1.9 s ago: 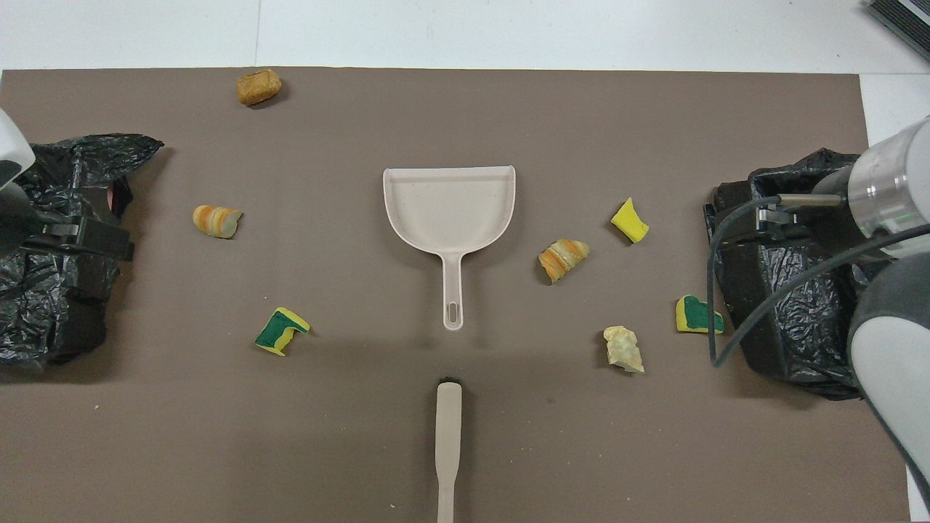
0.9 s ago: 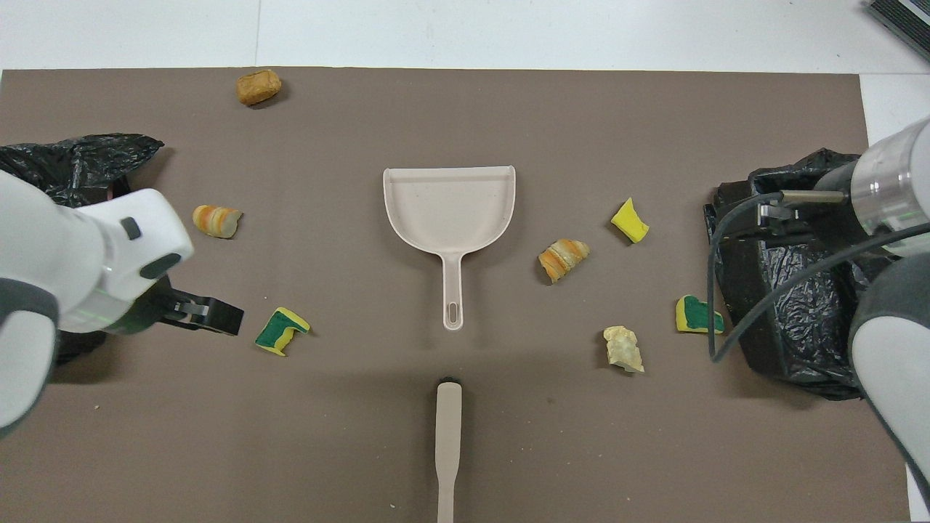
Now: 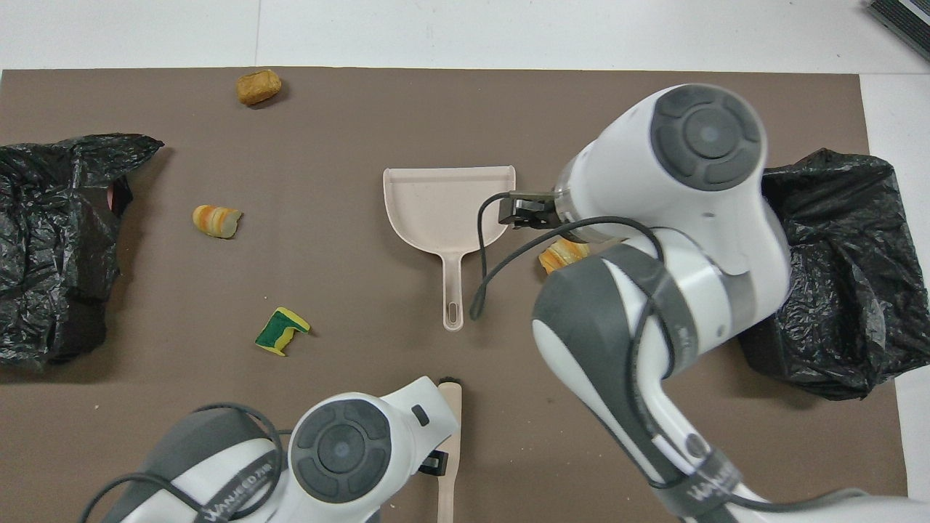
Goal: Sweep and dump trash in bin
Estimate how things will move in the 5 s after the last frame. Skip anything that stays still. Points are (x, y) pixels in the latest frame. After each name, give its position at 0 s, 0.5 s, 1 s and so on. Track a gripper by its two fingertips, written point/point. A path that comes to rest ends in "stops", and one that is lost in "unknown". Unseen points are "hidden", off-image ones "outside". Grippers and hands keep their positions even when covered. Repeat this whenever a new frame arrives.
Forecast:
beige dustpan: (450, 227) (450, 227) (450, 227) (450, 224) (449, 218) (463, 221) (476, 254) (480, 278) (482, 291) stops
beige hand brush: (448, 462) (448, 462) (448, 462) (448, 462) (446, 462) (422, 434) (352, 350) (291, 253) (246, 172) (225, 122) (215, 106)
robot's left gripper: (420, 453)/(357, 442) (459, 503)/(401, 493) outside outside outside (442, 496)/(427, 498) (378, 404)/(363, 408) (301, 295)/(285, 299) (259, 219)/(242, 222) (233, 171)/(217, 173) (228, 160)/(213, 160)
robot's right gripper: (585, 228)/(520, 221) (492, 258)/(435, 256) (487, 275)/(436, 274) (468, 276)/(450, 276) (475, 268)/(456, 273) (521, 243)/(508, 258) (541, 251)/(537, 269) (540, 266)/(539, 286) (540, 276)/(540, 296) stops

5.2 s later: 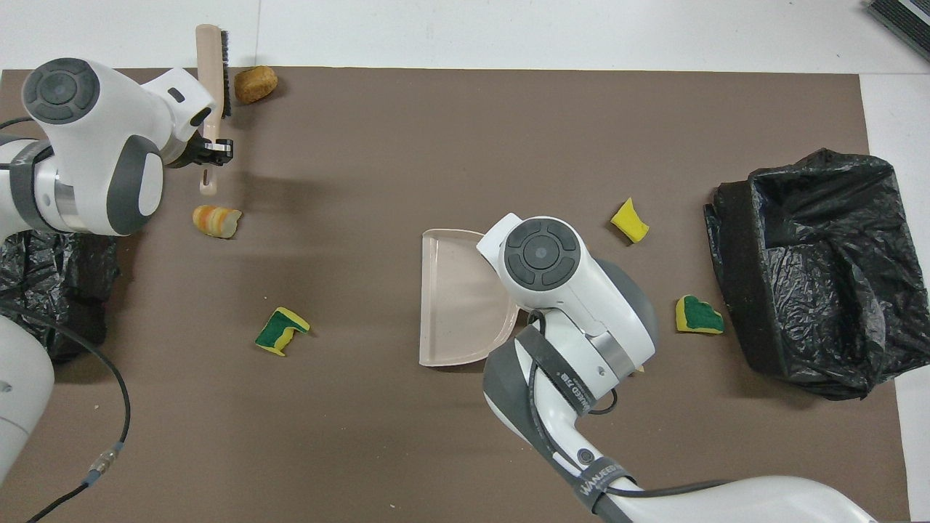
beige hand brush: (211, 103) (201, 99) (210, 106) (218, 126) (226, 145) (229, 140) (237, 147) (252, 196) (289, 246) (347, 299) (368, 316)
brown bread nugget: (256, 84) (259, 87) (259, 86) (262, 93) (275, 114) (292, 138) (295, 143) (313, 173) (353, 220) (421, 280) (471, 332)
robot's left gripper: (213, 154)/(199, 154) (192, 152)/(177, 148) (189, 155)/(175, 149) (189, 175)/(177, 167) (181, 201)/(172, 189) (186, 176)/(174, 165) (202, 192)/(190, 183) (214, 239)/(204, 229) (246, 289)/(236, 279) (335, 352)/(323, 343) (365, 371)/(352, 364)

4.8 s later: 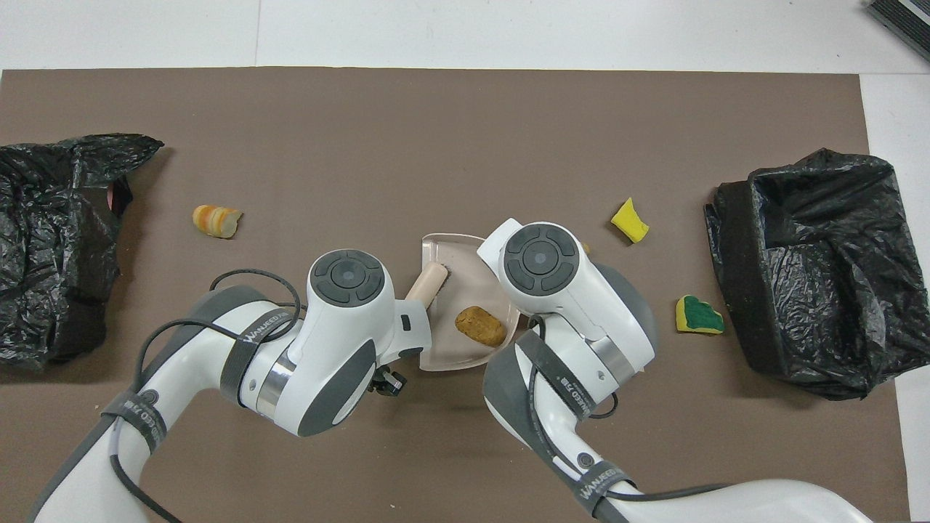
beige hand brush: (389, 330) (324, 292) (217, 256) (216, 278) (216, 300) (293, 325) (356, 318) (274, 262) (225, 254) (281, 268) (373, 311)
brown bread nugget: (480, 325) (459, 342) stops
orange-striped croissant piece: (217, 221) (217, 221) (217, 221) (231, 221) (245, 221) (253, 215) (253, 215) (253, 215) (253, 215) (316, 225) (406, 265)
green and yellow sponge piece: hidden hidden (282, 330) (282, 330) (282, 330) (324, 340) hidden (343, 347) (343, 347) (343, 347) hidden
robot's left gripper: (372, 381)/(359, 373) (312, 342)/(298, 338) (216, 309)/(201, 310) (163, 331)/(147, 333) (212, 352)/(197, 352) (295, 375)/(279, 377) (373, 368)/(358, 371) (280, 305)/(265, 309) (218, 299)/(203, 301) (277, 316)/(262, 315) (366, 360)/(352, 356)

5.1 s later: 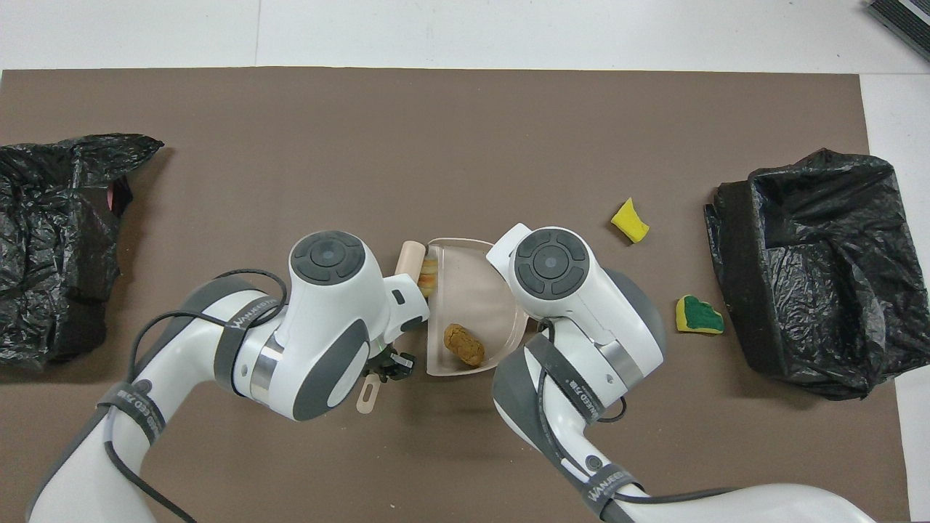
beige dustpan: (488, 307) (488, 307) (488, 307) (488, 307) (486, 307) (485, 307) (485, 307) (490, 301) (493, 297) (495, 290) (524, 263)
beige hand brush: (392, 321) (382, 333) (333, 351) (326, 370) (389, 371) (402, 358) (381, 342) (387, 341) (431, 361) (393, 350) (381, 360)
brown bread nugget: (464, 344) (464, 344) (464, 344) (464, 344) (467, 343) (469, 342) (470, 340) (475, 334) (478, 332) (480, 326) (510, 301)
orange-striped croissant piece: (426, 275) (473, 316) (487, 328) (487, 328) (488, 327) (491, 324) (494, 320) (500, 313) (503, 310) (505, 304) (537, 281)
green and yellow sponge piece: hidden hidden (343, 347) (352, 346) (408, 335) (430, 325) (428, 318) (432, 309) (465, 300) (465, 292) (495, 265)
robot's left gripper: (384, 372)/(369, 367) (388, 390)/(373, 386) (347, 401)/(331, 405) (335, 426)/(320, 432) (416, 413)/(402, 419) (455, 414)/(440, 418) (406, 381)/(392, 387) (402, 384)/(388, 388) (444, 416)/(429, 416) (403, 382)/(388, 384) (398, 407)/(383, 410)
robot's right gripper: (552, 293)/(553, 311) (552, 293)/(552, 311) (552, 293)/(553, 311) (552, 293)/(553, 311) (548, 288)/(549, 307) (548, 289)/(549, 307) (548, 289)/(549, 307) (556, 282)/(557, 301) (556, 282)/(557, 300) (556, 281)/(557, 300) (592, 251)/(592, 270)

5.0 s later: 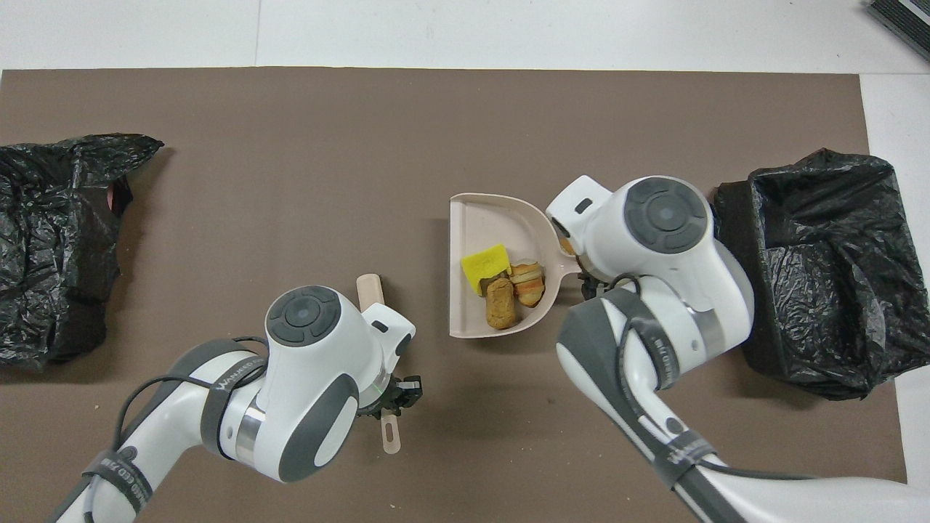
beige dustpan: (514, 266) (636, 234) (753, 209) (833, 234) (855, 239) (851, 235) (855, 230) (857, 223) (835, 226) (738, 216) (610, 200)
beige hand brush: (379, 357) (406, 388) (429, 416) stops
brown bread nugget: (500, 304) (620, 275) (736, 253) (818, 275) (818, 286) (787, 296) (789, 296) (789, 296) hidden (789, 296) hidden
orange-striped croissant piece: (527, 283) (649, 255) (765, 234) (852, 256) (855, 265) (822, 274) (824, 276) (823, 277) hidden hidden (821, 282)
green and yellow sponge piece: (485, 267) (607, 235) (724, 211) (807, 235) (812, 244) (785, 248) (787, 247) (790, 247) hidden (790, 232) (789, 230)
robot's left gripper: (395, 404)/(380, 407) (442, 465)/(427, 468) (445, 467)/(430, 470) (439, 414)/(385, 431) (365, 342)/(309, 352) (254, 296)/(193, 294) (166, 275)/(91, 272) (153, 271)/(78, 265) (152, 271)/(77, 265) (153, 256)/(78, 250) (153, 255)/(78, 249)
robot's right gripper: (585, 255)/(585, 274) (714, 219)/(714, 239) (862, 208)/(859, 229) outside outside outside outside outside outside (828, 225)/(817, 248) (649, 253)/(629, 265)

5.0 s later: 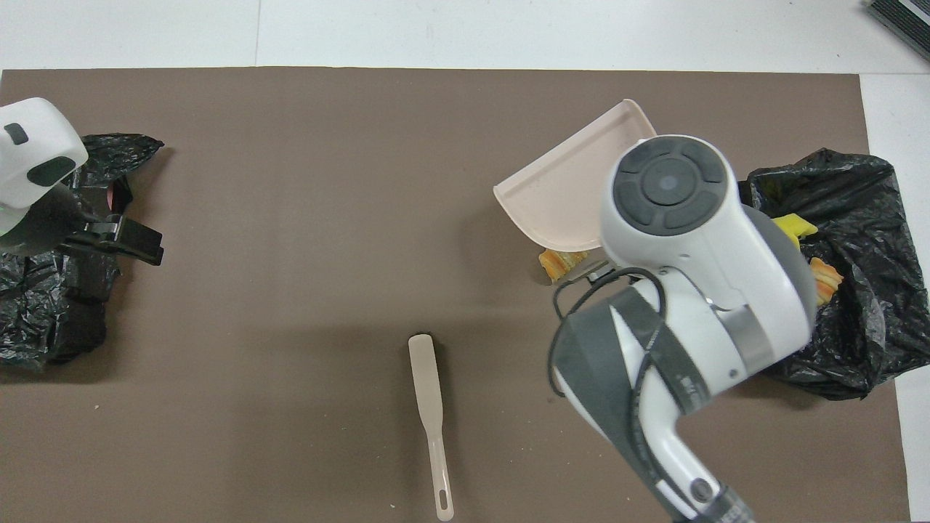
beige dustpan: (602, 199) (467, 186) (408, 213) (411, 232) stops
beige hand brush: (430, 418) (430, 418) (430, 418) (430, 418) (430, 418) (430, 418) (430, 418) (430, 418) (430, 418) (439, 414) (468, 400)
robot's left gripper: (153, 255)/(78, 249) (153, 255)/(78, 249) (162, 256)/(87, 249) (195, 236)/(122, 226) (219, 223)/(149, 213) (281, 220)/(217, 210) (390, 246)/(332, 239) (422, 282)/(368, 276) (422, 298)/(371, 293) (422, 305)/(388, 302) (413, 307)/(395, 306)
robot's right gripper: (637, 253)/(617, 265) (489, 250)/(467, 254) (419, 269)/(400, 270) (421, 286)/(402, 286) (438, 277)/(396, 278) (461, 317)/(403, 321) (462, 404)/(403, 409) (474, 471)/(418, 479) (471, 472)/(427, 478) (450, 465)/(434, 468) (507, 458)/(490, 459)

